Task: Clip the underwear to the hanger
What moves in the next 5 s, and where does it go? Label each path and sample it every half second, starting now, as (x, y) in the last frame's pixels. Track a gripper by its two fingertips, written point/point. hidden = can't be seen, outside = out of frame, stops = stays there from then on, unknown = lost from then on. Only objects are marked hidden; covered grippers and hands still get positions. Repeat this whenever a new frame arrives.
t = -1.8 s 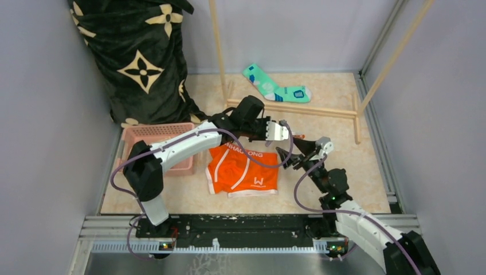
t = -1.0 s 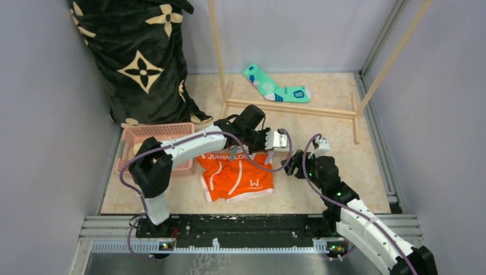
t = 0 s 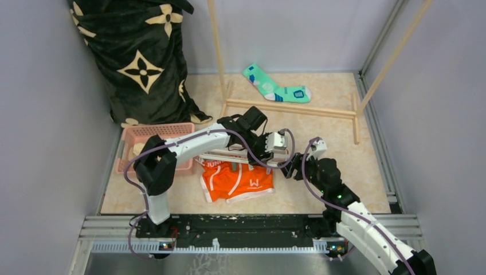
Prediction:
white clip hanger: (242, 153) (242, 154) (242, 153) (243, 147) (244, 142) (245, 141) (246, 141) (249, 139) stops
robot's left gripper: (267, 156)/(266, 167) (262, 164)/(262, 171) (264, 164)/(263, 167) (263, 154)/(263, 157) (264, 148)/(264, 151) (264, 148)/(264, 151) stops
robot's right gripper: (278, 163)/(290, 162) (278, 164)/(290, 162) (286, 156)/(298, 154) (284, 156)/(296, 154) (277, 166)/(287, 164) (264, 163)/(272, 157) (266, 157)/(277, 147) (267, 157)/(278, 146) (267, 157)/(279, 144) (265, 152)/(276, 140) (262, 149)/(273, 139)

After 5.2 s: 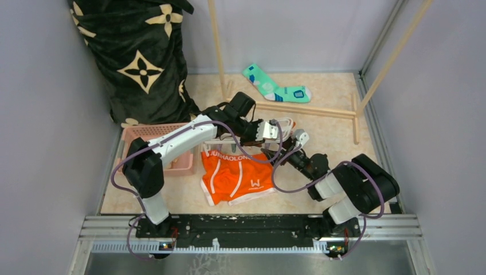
white clip hanger: (249, 134) (250, 134) (250, 133) (250, 133) (252, 133) (255, 132) (252, 131) (249, 130) (246, 128) stops
robot's left gripper: (263, 143)/(262, 147) (263, 140)/(263, 144) (263, 140)/(262, 144) (263, 140)/(263, 144) (263, 140)/(262, 144) (267, 135)/(265, 143) (265, 128)/(265, 143) (251, 157)/(253, 169) (260, 155)/(263, 165) (257, 154)/(260, 163) (256, 153)/(260, 162)
robot's right gripper: (262, 147)/(272, 137) (263, 143)/(272, 134) (265, 140)/(270, 135) (264, 141)/(270, 134) (264, 139)/(265, 138) (269, 136)/(270, 135) (272, 139)/(273, 138) (267, 139)/(268, 139) (265, 129)/(266, 129) (267, 128)/(268, 127) (265, 125)/(266, 124)

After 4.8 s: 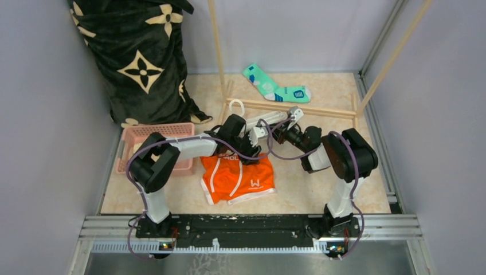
robot's left gripper: (255, 154)/(259, 163) (256, 152)/(260, 160) (256, 155)/(258, 160) (255, 159)/(255, 159) (249, 162)/(249, 162) (250, 159)/(250, 159) (256, 181)/(256, 181) (248, 186)/(248, 193) (244, 155)/(249, 173) (262, 152)/(261, 172) (261, 161)/(258, 179)

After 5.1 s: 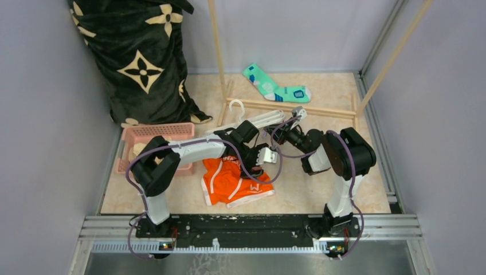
robot's left gripper: (261, 163)/(258, 180) (261, 166)/(259, 174) (261, 170)/(261, 170) (258, 162)/(258, 162) (259, 172)/(259, 172) (257, 170)/(258, 184) (259, 145)/(263, 163) (261, 164)/(260, 177) (260, 156)/(259, 170) (259, 156)/(258, 170) (258, 165)/(258, 169)

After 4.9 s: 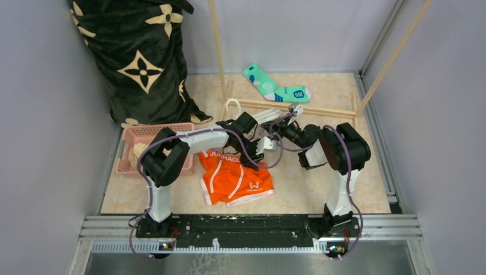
robot's left gripper: (258, 164)/(257, 169) (257, 162)/(257, 162) (255, 167)/(255, 167) (259, 165)/(259, 165) (259, 167)/(261, 177) (257, 147)/(262, 162) (252, 153)/(256, 167) (254, 148)/(257, 161) (252, 150)/(256, 161) (256, 160)/(256, 160) (252, 150)/(252, 150)

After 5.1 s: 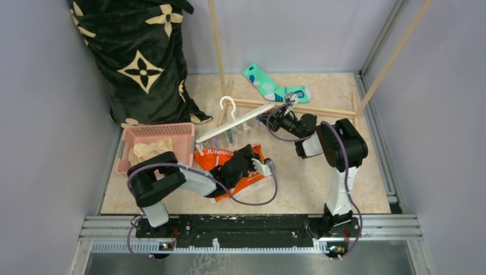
orange underwear: (232, 169) (232, 155) (232, 150) (234, 152) (234, 151) (234, 150) (235, 152) (240, 155) (251, 162) stops
robot's left gripper: (249, 144)/(249, 144) (244, 123)/(244, 123) (246, 144)/(253, 157) (243, 136)/(253, 152) (241, 146)/(246, 160) (247, 148)/(250, 162) (262, 144)/(263, 154) (274, 157)/(272, 166) (281, 174)/(279, 183) (284, 173)/(284, 173) (279, 172)/(278, 178)

